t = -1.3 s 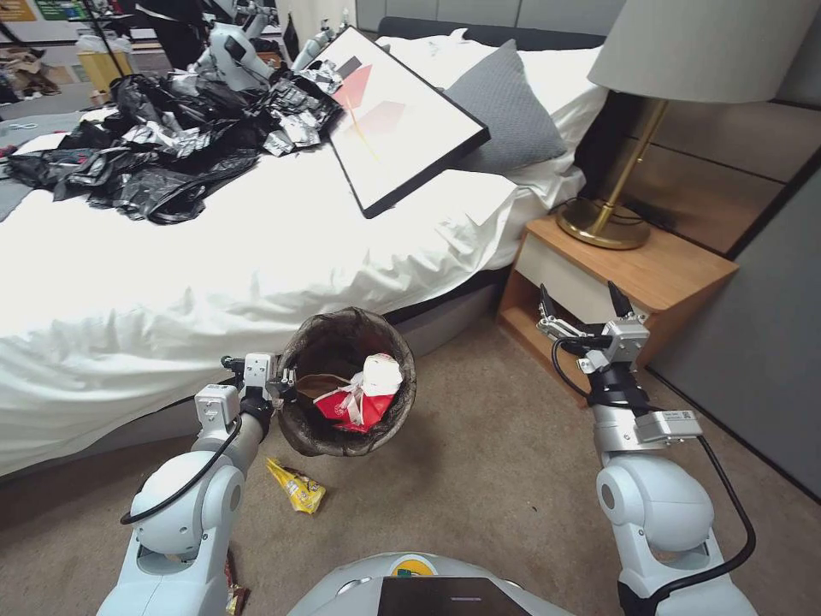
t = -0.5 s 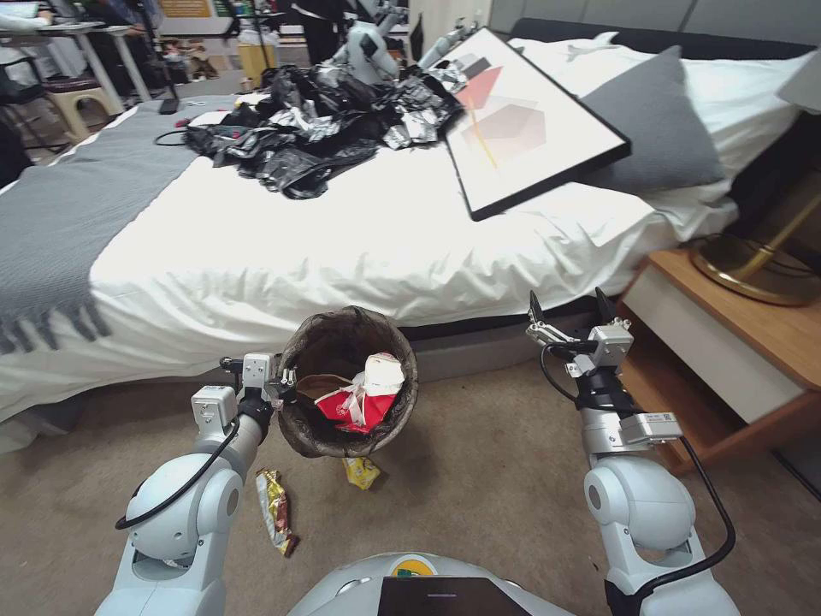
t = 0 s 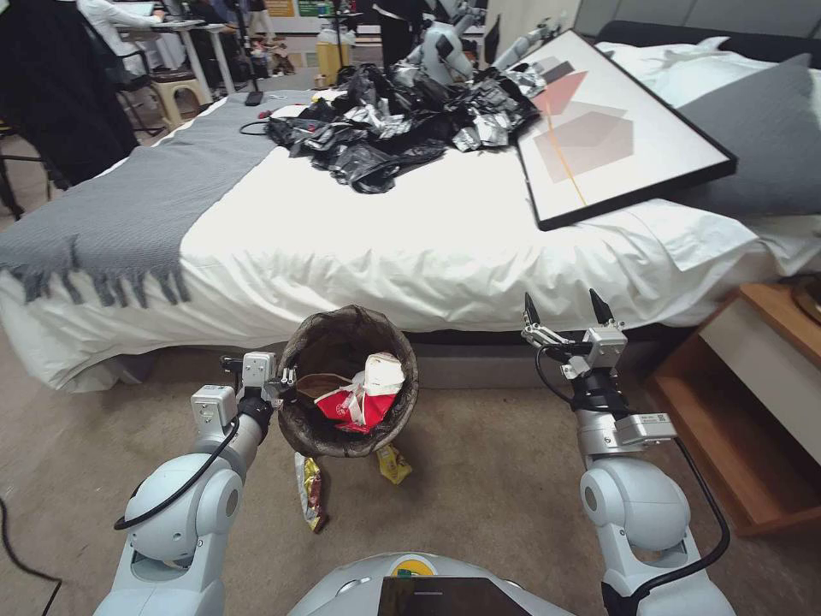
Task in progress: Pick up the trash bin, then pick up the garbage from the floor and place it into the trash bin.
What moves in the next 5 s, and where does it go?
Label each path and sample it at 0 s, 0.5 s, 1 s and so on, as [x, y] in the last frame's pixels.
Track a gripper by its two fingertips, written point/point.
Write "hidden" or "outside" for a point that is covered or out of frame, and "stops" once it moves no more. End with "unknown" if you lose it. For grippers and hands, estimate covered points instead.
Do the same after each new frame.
yellow snack wrapper: [390, 458] [403, 457] [417, 456] [427, 456] [427, 456] [427, 456] [427, 456] [427, 456] [427, 453] [428, 453] [438, 432]
silver, yellow and brown snack wrapper: [310, 492] [324, 487] [337, 483] [348, 480] stops
robot's right gripper: [594, 291]/[532, 294] [590, 294]/[528, 297] [532, 328]/[481, 333] [462, 380]/[424, 386] [433, 407]/[397, 408] [441, 416]/[405, 418] [447, 438]/[412, 440] [445, 448]/[410, 451] [447, 451]/[423, 452] [429, 456]/[425, 456] [428, 454]/[428, 454]

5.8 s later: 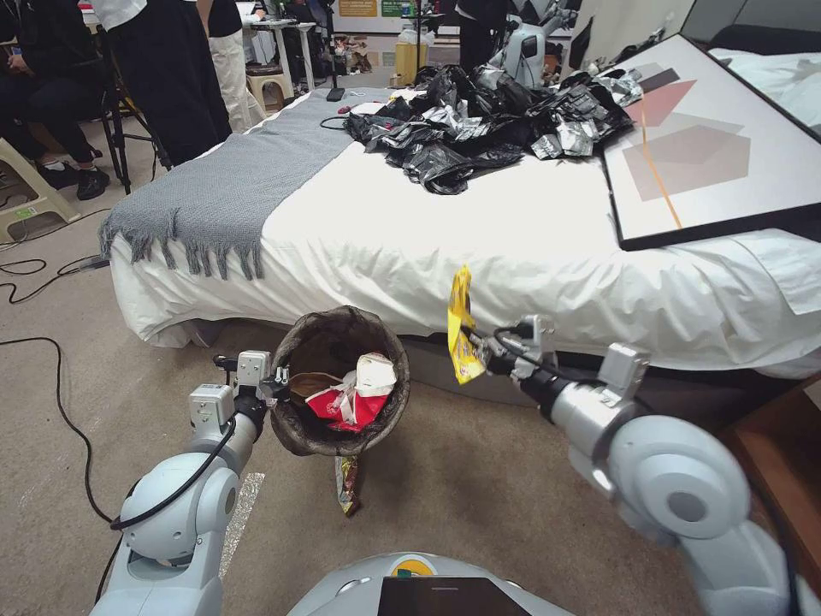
yellow snack wrapper: [463, 327] [415, 303] [373, 324] [348, 353] [322, 382] [327, 381] stops
silver, yellow and brown snack wrapper: [348, 480] [348, 480] [348, 480] [348, 480] [348, 480] [348, 480] [348, 480] [348, 480] [362, 474] [377, 468] [411, 465]
robot's right gripper: [455, 390]/[455, 390] [455, 298]/[455, 298] [369, 327]/[369, 327] [344, 346]/[343, 347] [354, 342]/[332, 354] [376, 317]/[336, 335] [499, 262]/[451, 275] [597, 332]/[537, 332] [565, 346]/[511, 346] [562, 344]/[509, 343] [561, 340]/[507, 342]

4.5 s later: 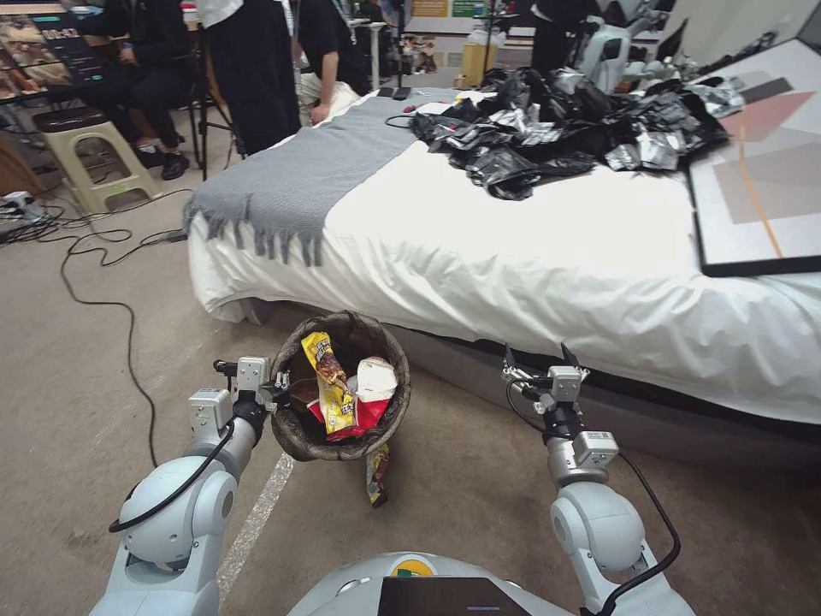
silver, yellow and brown snack wrapper: [377, 468] [411, 465] [441, 465] [464, 471] [464, 471] [464, 471] [464, 471] [463, 471] [462, 472] [464, 476] [477, 404]
robot's right gripper: [562, 344]/[509, 343] [561, 340]/[507, 342] [558, 343]/[506, 345] [517, 379]/[472, 377] [472, 415]/[435, 410] [482, 432]/[445, 424] [489, 452]/[451, 443] [483, 471]/[447, 461] [480, 471]/[458, 465] [464, 470]/[461, 469] [475, 385]/[475, 385]

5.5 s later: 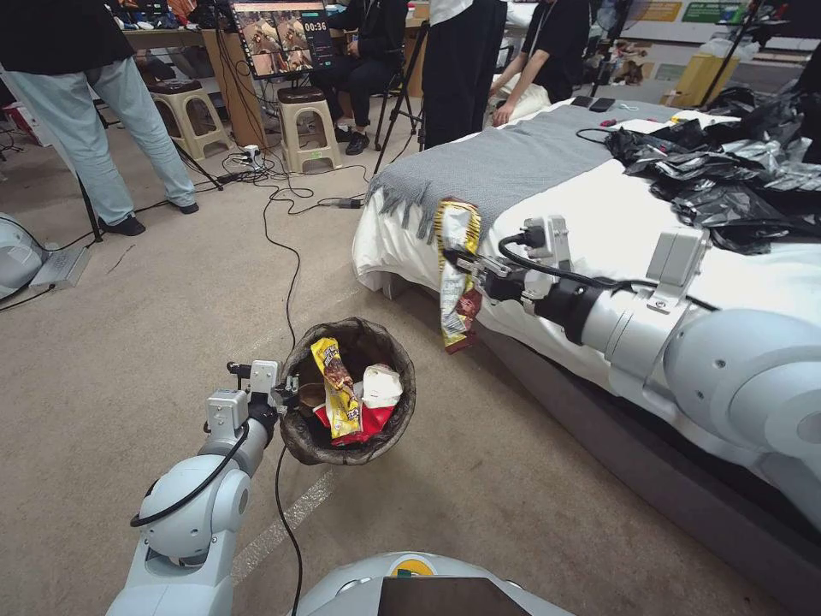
yellow snack wrapper: [337, 388] [334, 388] [330, 388] [328, 388] [327, 389] [327, 390] [327, 398] [327, 407] stops
silver, yellow and brown snack wrapper: [458, 275] [388, 310] [361, 348] [355, 369] [353, 378] [355, 384] [350, 389] [344, 395] [346, 396] stops
robot's right gripper: [464, 270]/[464, 270] [404, 283]/[404, 283] [348, 327]/[347, 327] [345, 351]/[345, 352] [356, 353]/[337, 360] [362, 347]/[322, 361] [365, 330]/[323, 344] [372, 297]/[330, 314] [414, 254]/[368, 272] [668, 254]/[596, 266] [695, 326]/[617, 326]

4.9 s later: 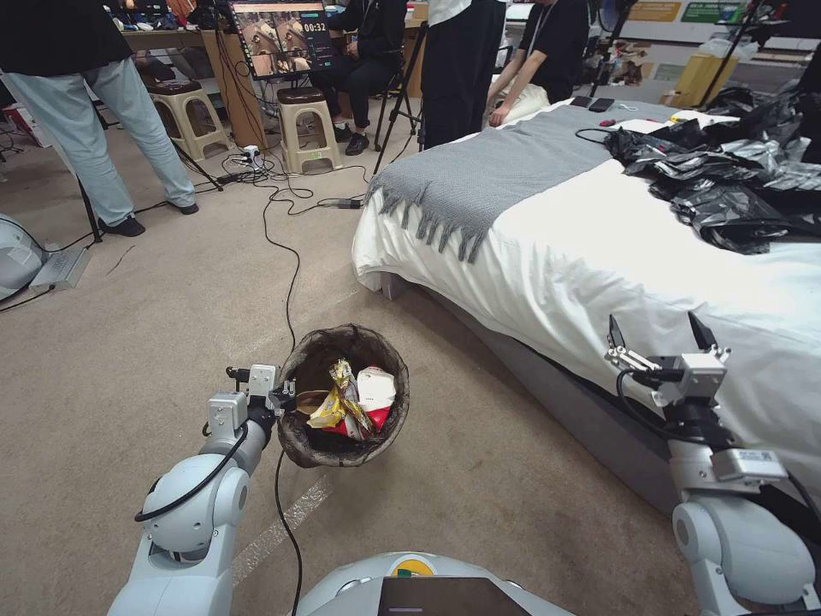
yellow snack wrapper: [330, 407] [331, 408] [329, 406] [328, 405] [328, 403] [329, 402] [330, 403] [331, 405] [336, 402] [345, 394] [349, 397]
silver, yellow and brown snack wrapper: [350, 398] [352, 399] [350, 397] [348, 396] [348, 394] [350, 393] [352, 392] [354, 392] [356, 388] [358, 379] [358, 380]
robot's left gripper: [297, 366]/[297, 366] [297, 366]/[298, 366] [296, 365]/[297, 365] [295, 365]/[295, 365] [294, 364]/[294, 364] [294, 363]/[294, 363] [298, 360]/[298, 360] [305, 363]/[305, 363] [306, 379]/[306, 379] [305, 381]/[308, 380] [282, 351]/[313, 348]
robot's right gripper: [698, 316]/[619, 317] [662, 323]/[590, 324] [648, 322]/[578, 324] [646, 320]/[577, 323] [642, 318]/[573, 321] [642, 316]/[573, 320] [641, 318]/[573, 321] [625, 316]/[560, 321] [617, 320]/[554, 325] stops

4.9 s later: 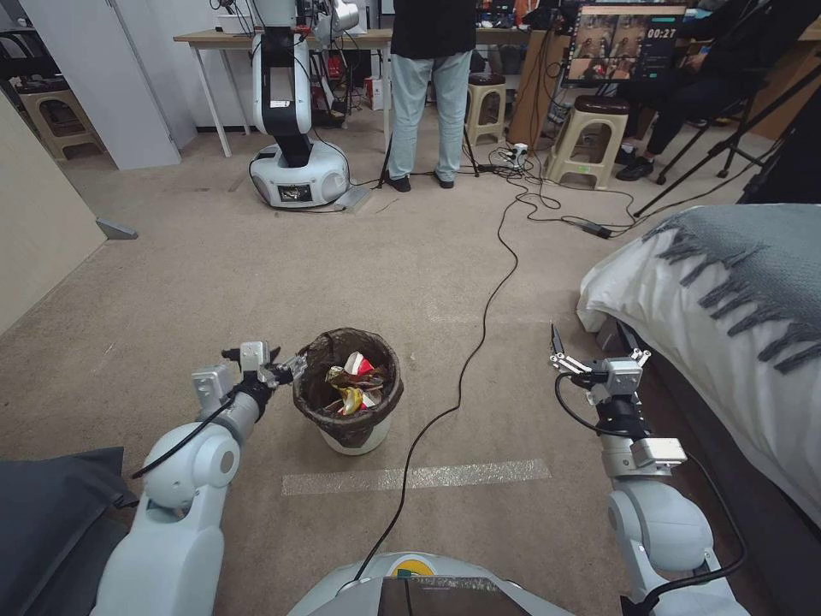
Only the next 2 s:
robot's left gripper: [288, 361]/[313, 357] [206, 310]/[272, 314] [206, 361]/[267, 358] [206, 370]/[266, 367] [206, 370]/[266, 367]
robot's right gripper: [616, 322]/[553, 326] [637, 329]/[571, 327] [635, 350]/[570, 345] [627, 355]/[563, 350] [627, 354]/[563, 350]

